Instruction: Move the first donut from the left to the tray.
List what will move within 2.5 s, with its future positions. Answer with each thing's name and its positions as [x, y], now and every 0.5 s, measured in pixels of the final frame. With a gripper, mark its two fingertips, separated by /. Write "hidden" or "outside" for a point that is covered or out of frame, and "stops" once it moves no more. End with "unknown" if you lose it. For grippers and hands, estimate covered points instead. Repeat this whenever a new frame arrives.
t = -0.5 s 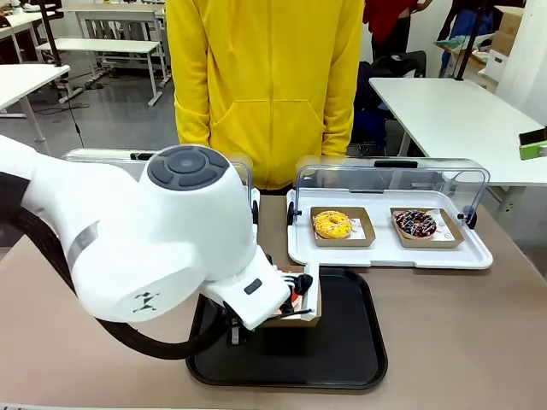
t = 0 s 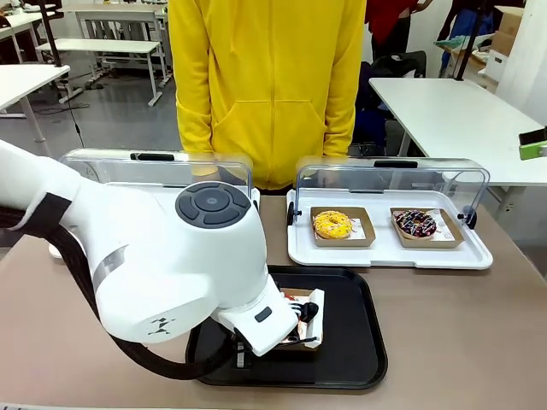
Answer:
robot's left gripper: [256, 350]/[256, 349] [259, 362]/[260, 351] [262, 365]/[265, 338] [265, 343]/[268, 297] [259, 337]/[263, 286] [259, 337]/[263, 286]

